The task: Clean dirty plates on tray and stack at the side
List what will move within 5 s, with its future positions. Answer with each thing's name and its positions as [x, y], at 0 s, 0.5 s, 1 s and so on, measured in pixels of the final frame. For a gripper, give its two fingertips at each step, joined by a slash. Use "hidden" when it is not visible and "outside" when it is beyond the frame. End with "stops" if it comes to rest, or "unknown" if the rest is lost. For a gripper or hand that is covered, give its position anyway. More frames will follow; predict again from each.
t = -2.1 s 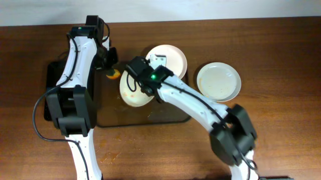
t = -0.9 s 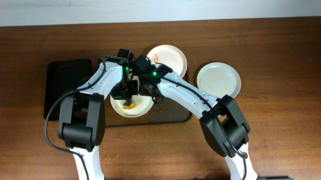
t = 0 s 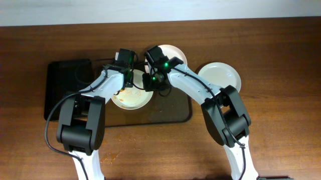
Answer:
cream plate: [132, 89] [132, 89] [132, 89] [132, 89] [132, 89] [126, 88] [126, 95] [139, 85] [148, 64] [163, 65] [222, 68]
green and yellow sponge: [122, 85] [122, 85] [122, 85] [121, 88] [120, 92] [113, 86] [114, 54] [112, 47] stops
robot's left gripper: [120, 84]/[120, 84] [119, 83]/[119, 83] [119, 83]/[119, 83] [122, 102]/[122, 102] [138, 102]/[138, 102] [111, 85]/[111, 85] [116, 48]/[116, 48] [112, 43]/[112, 43] stops
robot's right gripper: [145, 88]/[151, 87] [147, 83]/[154, 82] [152, 86]/[155, 86] [151, 88]/[151, 88] [151, 88]/[151, 88] [146, 90]/[146, 90] [147, 94]/[147, 94] [162, 78]/[162, 78] [167, 67]/[167, 67] [177, 67]/[177, 67] [248, 74]/[248, 74]

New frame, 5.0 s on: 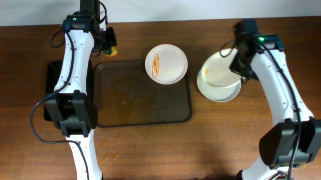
cream plate: [222, 68] [218, 80] stops
pinkish white plate: [167, 64] [167, 64] [167, 64] [156, 76] [141, 89] [141, 89] [142, 87] [145, 84] [143, 81] stops
green and yellow sponge: [110, 48] [110, 47] [107, 39] [108, 37] [108, 39] [108, 40] [109, 43] [113, 51] [117, 60] [125, 70] [130, 78]
robot's left gripper: [111, 44]/[111, 44] [112, 48]/[112, 48] [108, 34]/[108, 34] [109, 33]/[109, 33] [109, 34]/[109, 34] [109, 34]/[109, 34] [110, 37]/[110, 37] [112, 45]/[112, 45] [120, 56]/[120, 56] [129, 67]/[129, 67] [140, 69]/[140, 69]
robot's right gripper: [248, 74]/[248, 74] [225, 83]/[237, 89] [179, 71]/[188, 75] [171, 88]/[174, 89] [154, 81]/[164, 82] [155, 82]/[159, 81] [158, 90]/[162, 91] [159, 82]/[160, 82] [160, 83]/[164, 84] [162, 83]/[162, 83] [161, 83]/[162, 83]

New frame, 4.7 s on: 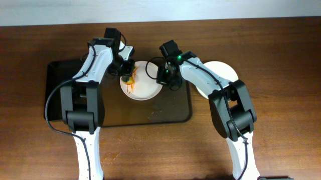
green and yellow sponge: [129, 75] [131, 80] [132, 83] [136, 80] [141, 77] [130, 82] [137, 80] [131, 77] [141, 81] [137, 84] [132, 86]
robot's left gripper: [132, 74]/[132, 74] [142, 68]/[142, 68] [136, 79]/[136, 79] [125, 86]/[125, 86] [146, 84]/[146, 84] [124, 82]/[124, 82] [142, 84]/[142, 84] [130, 73]/[130, 73] [147, 83]/[147, 83] [123, 84]/[123, 84] [132, 85]/[132, 85]

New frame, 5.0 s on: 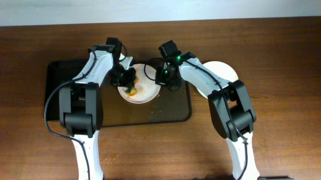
pinkish white plate: [139, 84] [139, 83] [138, 82] [139, 82] [140, 83] [139, 84] [141, 83] [153, 77] [165, 71] [182, 72] [204, 77]
green and yellow sponge: [131, 86] [135, 85] [132, 85] [124, 69] [122, 47] [122, 50] [121, 52] [121, 51] [121, 51] [107, 52] [84, 53]
robot's left gripper: [135, 87]/[135, 87] [132, 67]/[132, 67] [138, 90]/[138, 90] [125, 71]/[125, 71] [122, 42]/[123, 42] [123, 48]/[124, 48] [123, 48]/[124, 48] [123, 47]/[125, 47] [123, 47]/[125, 47] [123, 47]/[125, 47] [102, 42]/[102, 42]
robot's right gripper: [160, 83]/[160, 83] [159, 83]/[159, 83] [159, 83]/[159, 83] [159, 83]/[159, 83] [168, 75]/[168, 75] [157, 83]/[166, 84] [162, 87]/[163, 88] [181, 71]/[182, 71] [178, 68]/[178, 68] [207, 69]/[208, 69] [229, 84]/[237, 87]

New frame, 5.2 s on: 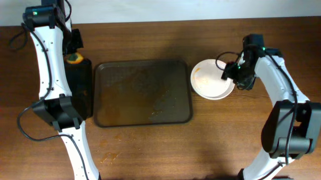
green and yellow sponge: [74, 54] [78, 70] [80, 83] stops
robot's left gripper: [76, 52]/[76, 52] [67, 85]/[88, 78] [90, 50]/[113, 47] [89, 50]/[111, 47] [89, 50]/[111, 47] [89, 50]/[111, 47] [89, 51]/[111, 47] [97, 30]/[120, 26] stops
robot's right gripper: [223, 79]/[238, 85] [213, 69]/[230, 74] [185, 89]/[195, 89] [186, 100]/[192, 99] [189, 100]/[193, 99] [191, 99]/[192, 99] [188, 98]/[195, 97] [215, 66]/[237, 66] [237, 75]/[272, 76] [232, 99]/[263, 95] [220, 111]/[246, 106]

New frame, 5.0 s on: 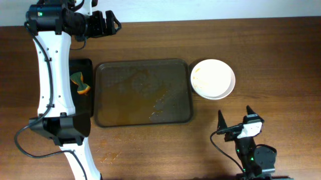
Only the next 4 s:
robot's left gripper: [98, 30]/[120, 26] [98, 30]/[120, 26] [92, 33]/[116, 29] [69, 17]/[98, 16] [79, 85]/[105, 83] [79, 114]/[106, 112] [76, 115]/[104, 113] stops

